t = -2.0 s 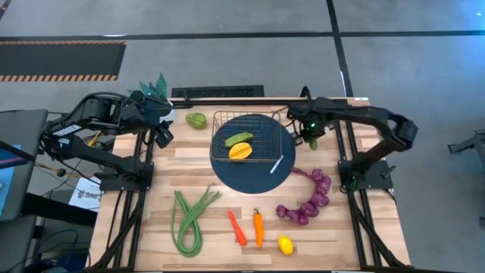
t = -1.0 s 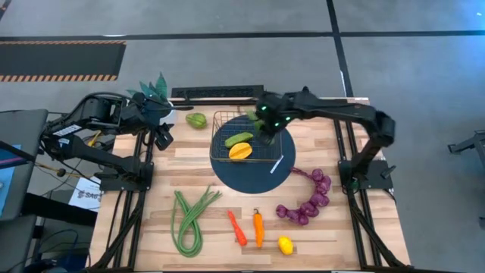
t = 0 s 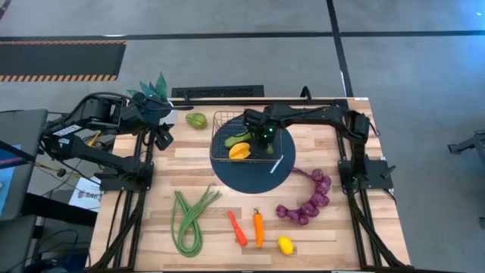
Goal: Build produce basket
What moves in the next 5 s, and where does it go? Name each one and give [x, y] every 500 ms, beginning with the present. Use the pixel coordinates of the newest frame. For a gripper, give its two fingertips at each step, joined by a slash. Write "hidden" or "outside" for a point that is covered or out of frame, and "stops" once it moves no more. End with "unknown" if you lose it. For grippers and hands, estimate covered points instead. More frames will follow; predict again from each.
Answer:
string of purple onions: [309, 199] [309, 199] [309, 199] [309, 199] [309, 199] [309, 199] [309, 200] [305, 198] [303, 181] [284, 143] [266, 133]
robot's right gripper: [259, 149]/[264, 142] [260, 150]/[265, 143] [277, 152]/[280, 147] [306, 158]/[310, 154] [301, 172]/[307, 166] [300, 179]/[305, 170] [300, 177]/[303, 173] [301, 171]/[301, 171] [298, 143]/[298, 143] [288, 92]/[288, 92] [254, 84]/[254, 84]

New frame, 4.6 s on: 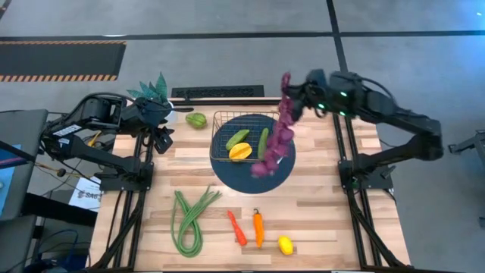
string of purple onions: [279, 135] [262, 133] [254, 133] [259, 136] [261, 139] [257, 135] [255, 136] [258, 138] [259, 136] stops
yellow starfruit: [240, 151] [240, 152] [239, 152] [238, 152] [236, 152] [234, 150] [233, 149] stops
robot's left gripper: [168, 122]/[173, 131] [168, 122]/[173, 130] [168, 122]/[173, 130] [168, 122]/[173, 130] [168, 122]/[173, 130] [168, 122]/[173, 130] [168, 122]/[173, 130] [168, 122]/[173, 130] [175, 119]/[180, 128] [194, 110]/[195, 119] [198, 113]/[199, 118]
robot's right gripper: [280, 89]/[280, 89] [251, 86]/[251, 86] [253, 94]/[253, 94] [261, 97]/[261, 97] [261, 103]/[263, 102] [255, 102]/[258, 99] [257, 105]/[260, 101] [256, 111]/[261, 105] [252, 109]/[259, 100] [284, 110]/[291, 102] [299, 108]/[306, 100]

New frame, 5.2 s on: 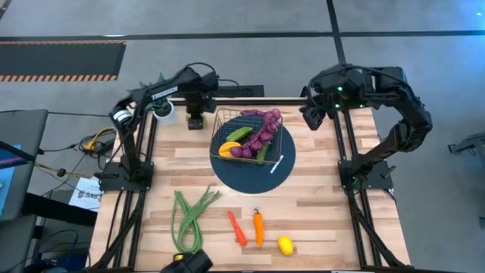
robot's left gripper: [197, 120]/[197, 126] [194, 111]/[194, 117] [200, 112]/[201, 117] [200, 116]/[201, 121] [189, 124]/[190, 128] [183, 117]/[184, 122] [188, 121]/[189, 127] [193, 118]/[191, 126] [199, 119]/[196, 127] [193, 118]/[193, 126] [195, 126]/[194, 134]
robot's right gripper: [299, 111]/[305, 104] [294, 115]/[301, 108] [294, 116]/[300, 108] [294, 118]/[300, 110] stops

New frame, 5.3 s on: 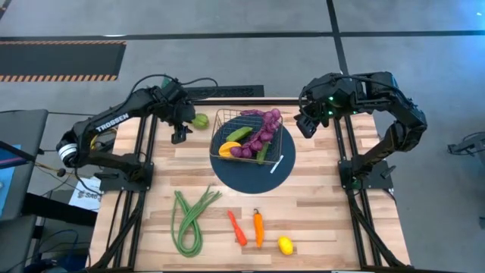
green chayote: [199, 121] [199, 121] [199, 121] [199, 121] [199, 121] [199, 121] [199, 121] [199, 121] [199, 121] [199, 110] [214, 113]
robot's left gripper: [192, 124]/[192, 132] [195, 120]/[195, 129] [194, 117]/[194, 125] [194, 116]/[195, 125] [196, 113]/[195, 127] [197, 110]/[195, 123] [202, 112]/[200, 124] [202, 115]/[199, 126] [202, 118]/[201, 128] [202, 113]/[203, 122] [219, 99]/[219, 109]

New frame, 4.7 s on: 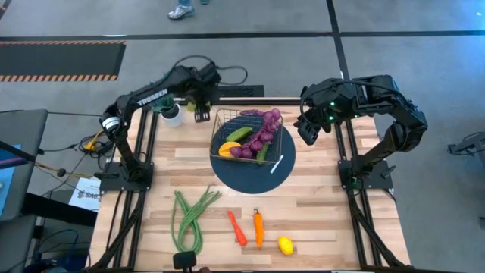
green chayote: [199, 105] [224, 118] [229, 136] [225, 136] [229, 137] [232, 138] stops
robot's left gripper: [204, 101]/[206, 110] [226, 114]/[224, 125] [231, 131]/[231, 141] [231, 129]/[231, 139] [234, 125]/[235, 142] [232, 127]/[233, 145] [200, 130]/[206, 149] [182, 126]/[189, 147] [183, 130]/[188, 152] stops
robot's right gripper: [293, 126]/[297, 120] [293, 126]/[297, 120] [293, 126]/[297, 120] [293, 127]/[297, 121] [294, 128]/[297, 122] [294, 136]/[297, 130] [309, 169]/[311, 165] [312, 208]/[317, 205] [288, 243]/[295, 240] [282, 254]/[293, 247] [279, 256]/[287, 250]

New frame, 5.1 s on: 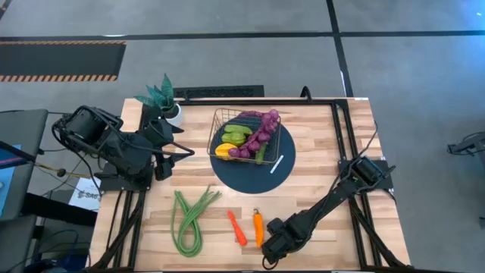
yellow lemon: hidden [256, 146] hidden hidden [253, 158] stops
long orange pepper: [258, 228] [258, 228] [258, 228] [258, 228] [258, 228] [258, 228] [258, 228] [258, 228] [258, 228] [258, 228] [256, 200]
robot's right gripper: [278, 255]/[285, 250] [257, 188]/[263, 182] [248, 144]/[254, 139] [247, 158]/[252, 153] [247, 155]/[259, 142] [259, 206]/[273, 195] [249, 229]/[265, 223] [255, 235]/[271, 231] [249, 235]/[265, 232] [255, 235]/[263, 233] [255, 191]/[256, 190]

